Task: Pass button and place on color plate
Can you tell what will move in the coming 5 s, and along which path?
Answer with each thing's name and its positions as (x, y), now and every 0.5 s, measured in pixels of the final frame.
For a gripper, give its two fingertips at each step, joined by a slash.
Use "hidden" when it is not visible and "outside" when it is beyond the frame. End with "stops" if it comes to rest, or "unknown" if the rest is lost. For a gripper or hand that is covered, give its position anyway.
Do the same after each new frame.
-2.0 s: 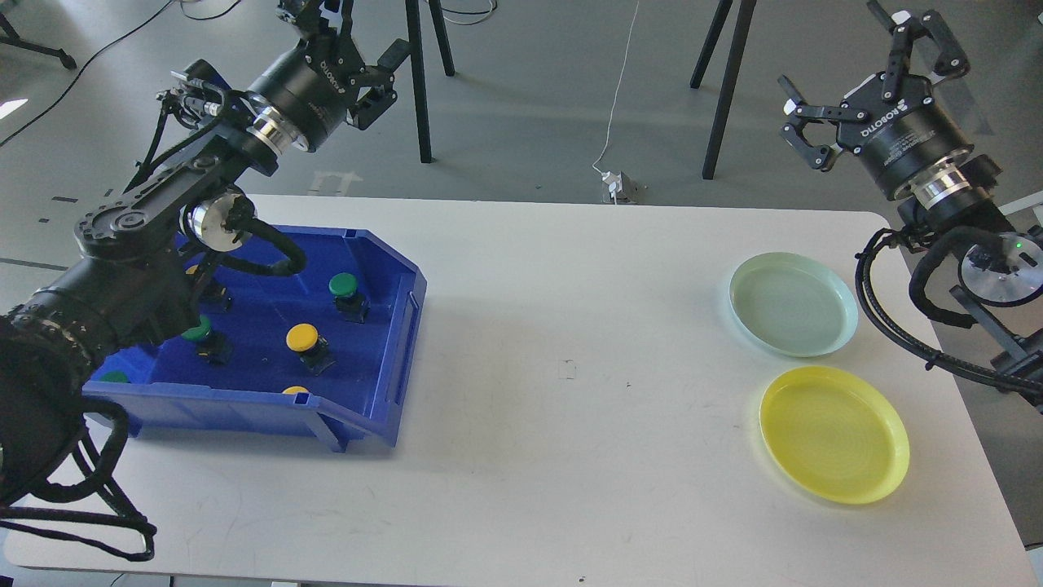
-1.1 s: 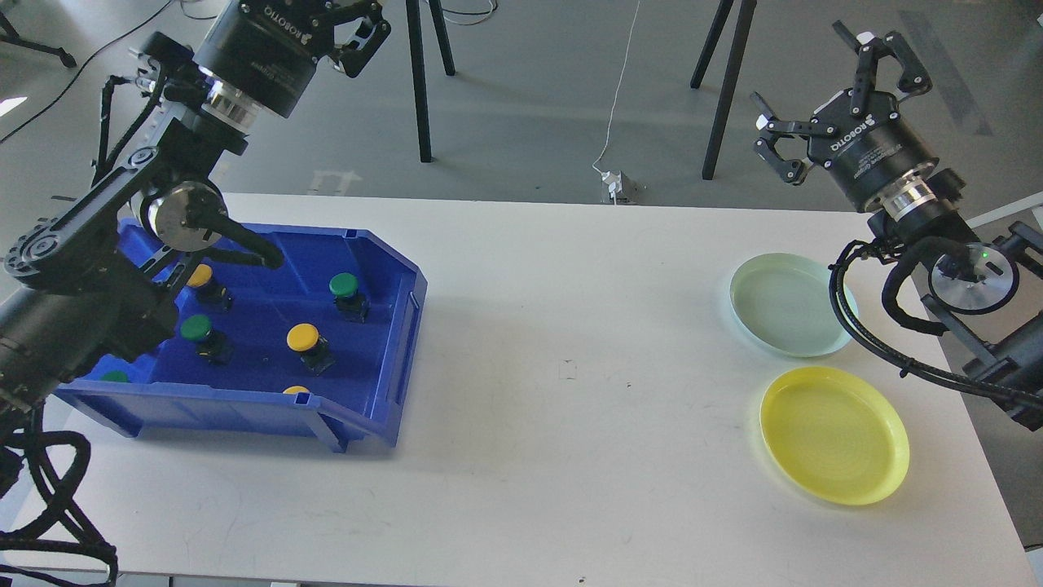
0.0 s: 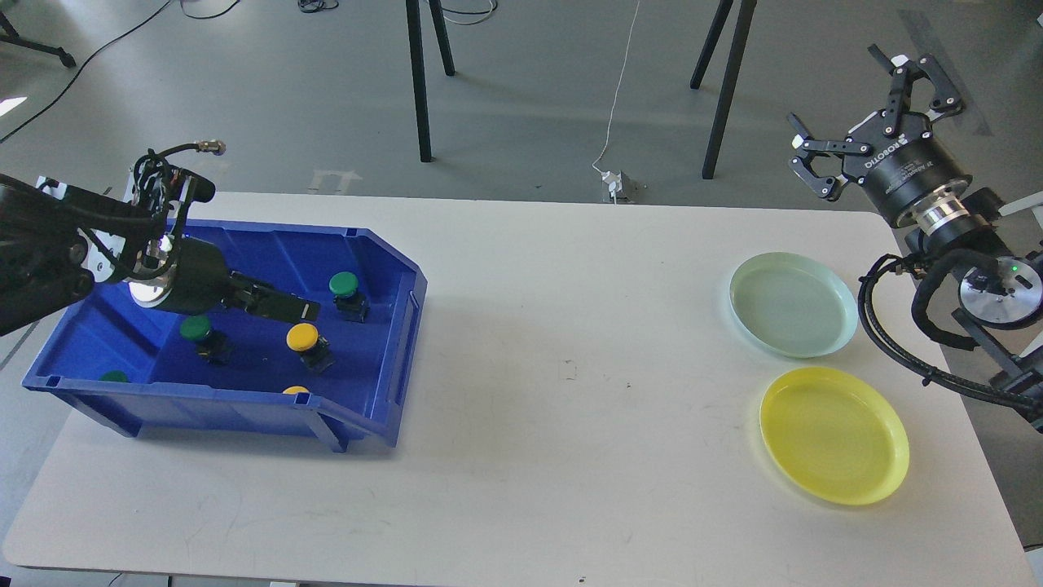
yellow push button: (310, 346) (310, 346) (310, 346) (310, 346) (308, 347) (306, 344) (295, 288) (426, 210) (553, 169) stops
robot's left gripper: (306, 312)/(256, 296) (316, 336)/(267, 320) (320, 345)/(272, 329) (321, 342)/(276, 328) (312, 340)/(288, 332) (301, 342)/(297, 340) (271, 273)/(268, 272) (389, 184)/(387, 185) (530, 163)/(530, 168) stops
robot's right gripper: (871, 48)/(795, 111) (874, 60)/(799, 121) (871, 72)/(797, 131) (875, 76)/(801, 135) (875, 86)/(802, 144) (874, 100)/(802, 156) (869, 115)/(799, 170) (854, 121)/(783, 176) (749, 112)/(703, 187) (641, 117)/(609, 187) (576, 127)/(552, 193)

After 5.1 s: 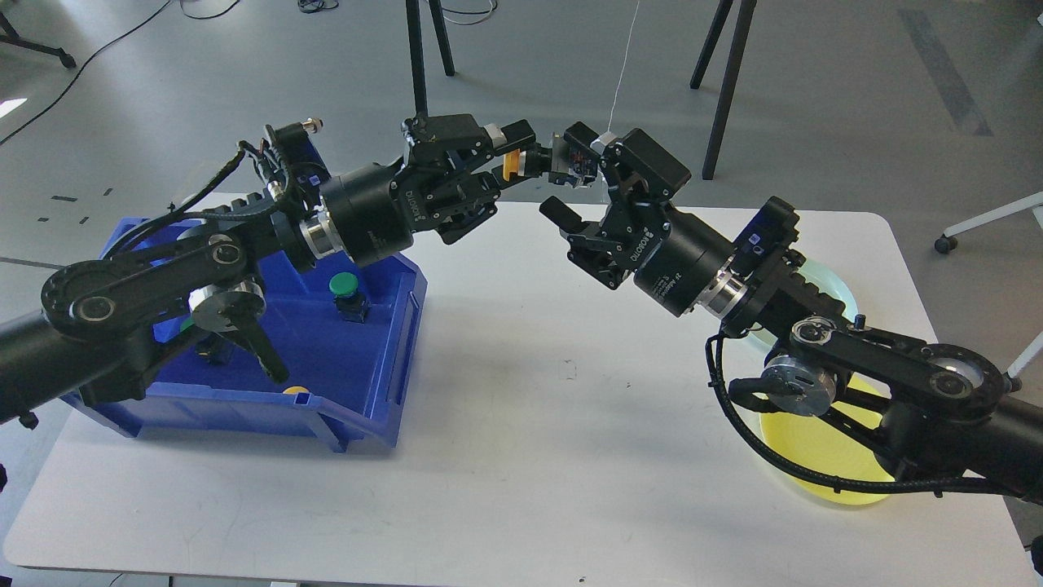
yellow push button: (551, 161) (549, 160) (549, 163) (612, 212) (730, 305) (849, 398) (841, 420) (813, 432) (785, 429) stops
robot's left gripper: (529, 159)/(529, 164) (529, 160)/(530, 165) (530, 160)/(530, 168) (517, 130)/(523, 188) (512, 118)/(520, 180) (501, 109)/(512, 175) (500, 109)/(511, 174) (500, 109)/(511, 175) (486, 101)/(497, 165) (301, 192)/(272, 215) (235, 298)/(183, 289)
robot's right gripper: (565, 134)/(544, 195) (560, 136)/(547, 175) (556, 148)/(556, 149) (576, 148)/(575, 149) (754, 187)/(753, 187) (865, 380)/(865, 380) (889, 411)/(885, 442) (890, 400)/(877, 450) (930, 304)/(881, 353) (944, 274)/(877, 323) (942, 259)/(870, 308)

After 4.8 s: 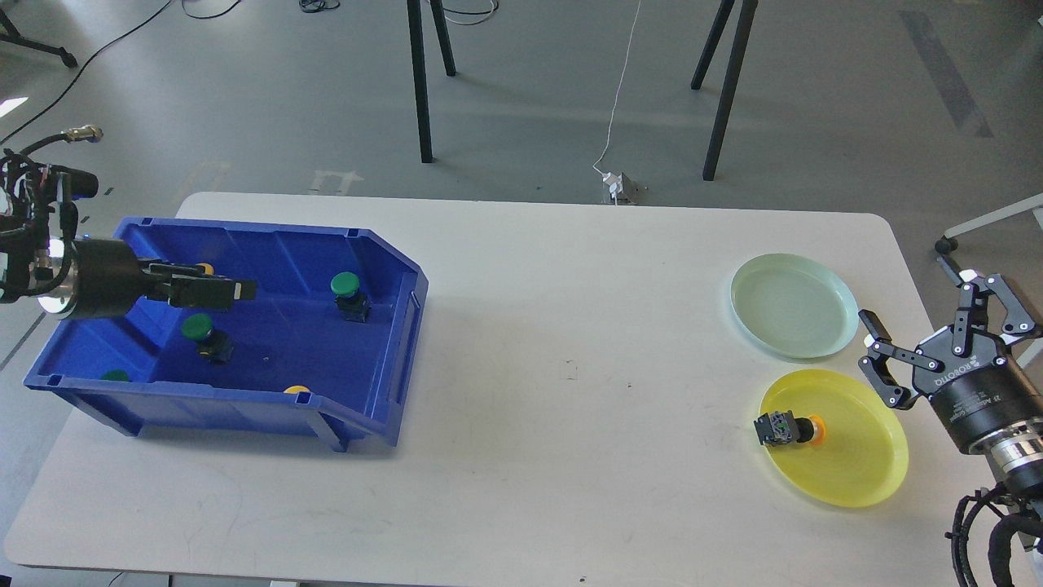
green push button: (205, 339) (205, 339) (205, 339) (205, 339) (206, 338) (210, 335) (216, 326) stops
robot's left gripper: (242, 288)/(192, 278) (226, 320)/(172, 311) (221, 323)/(165, 315) (217, 331)/(162, 324) (218, 333)/(172, 328) (204, 343)/(184, 341) (199, 340)/(192, 339) (214, 336)/(175, 331) (227, 332)/(180, 327) (235, 324)/(190, 320) (215, 324)/(209, 323)
robot's right gripper: (941, 259)/(868, 308) (941, 264)/(869, 314) (937, 271)/(865, 320) (932, 275)/(859, 324) (932, 279)/(859, 328) (932, 282)/(860, 331) (932, 287)/(860, 336) stops

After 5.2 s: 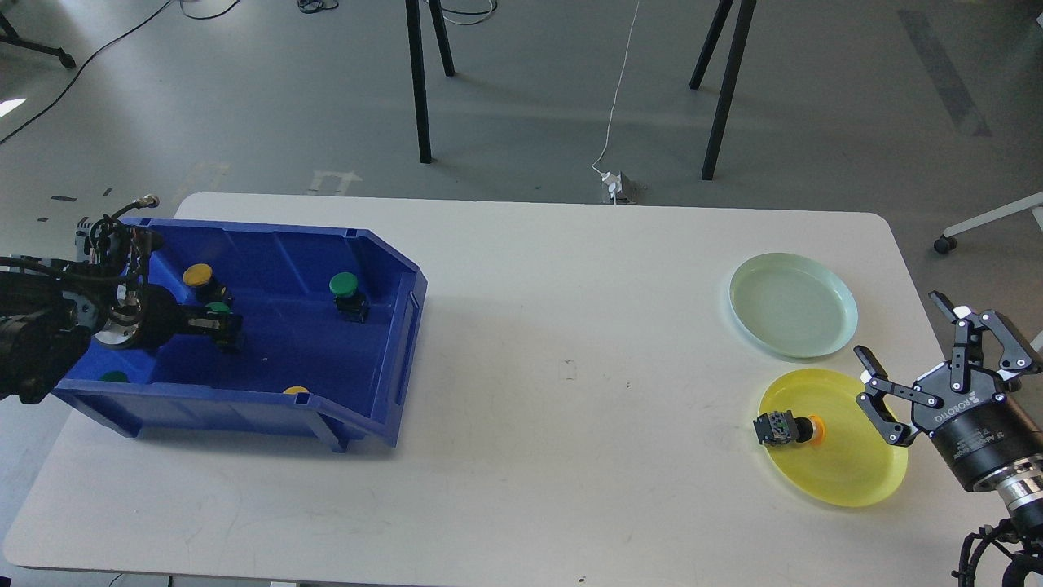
green push button: (223, 324) (240, 281) (427, 94) (526, 124) (535, 128) (532, 126) (530, 121) (542, 108) (684, 138) (811, 199) (820, 251)
robot's left gripper: (219, 325)/(213, 325) (232, 281)/(226, 281) (403, 87)/(402, 92) (517, 122)/(516, 127) (519, 122)/(519, 128) (517, 122)/(516, 128) (517, 120)/(516, 125) (512, 102)/(507, 149) (510, 93)/(507, 146) stops
robot's right gripper: (933, 295)/(863, 344) (933, 296)/(862, 344) (932, 205)/(854, 258) (736, 133)/(688, 198) (569, 106)/(532, 174) (564, 89)/(520, 158) (528, 104)/(528, 104) (539, 96)/(539, 96) (665, 107)/(665, 107) (834, 259)/(834, 259) (837, 285)/(828, 290)

